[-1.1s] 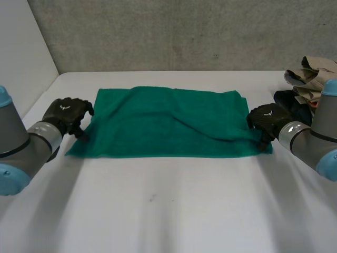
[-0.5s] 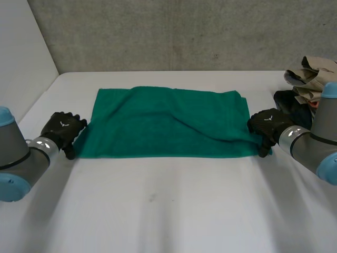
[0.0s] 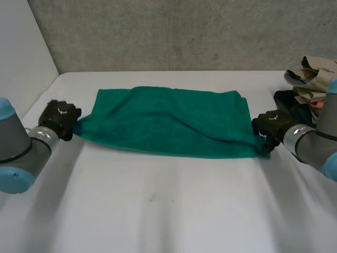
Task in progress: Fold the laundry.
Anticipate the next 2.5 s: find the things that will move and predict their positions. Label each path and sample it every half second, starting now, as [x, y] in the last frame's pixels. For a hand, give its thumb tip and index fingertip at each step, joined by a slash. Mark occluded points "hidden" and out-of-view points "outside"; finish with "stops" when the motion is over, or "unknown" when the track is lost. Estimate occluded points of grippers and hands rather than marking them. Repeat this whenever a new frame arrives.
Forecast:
green towel: [171, 122] [178, 125] [180, 127] [185, 133] [190, 140] [181, 83]
left black-gloved robot hand: [70, 136]/[78, 124] [69, 123]/[72, 111] [79, 105]/[79, 92] [71, 120]/[73, 108] [62, 136]/[67, 125] outside
right black-gloved robot hand: [264, 153]/[256, 134] [268, 144]/[260, 113] [269, 171]/[250, 137] [280, 172]/[262, 145] [291, 173]/[275, 153] outside

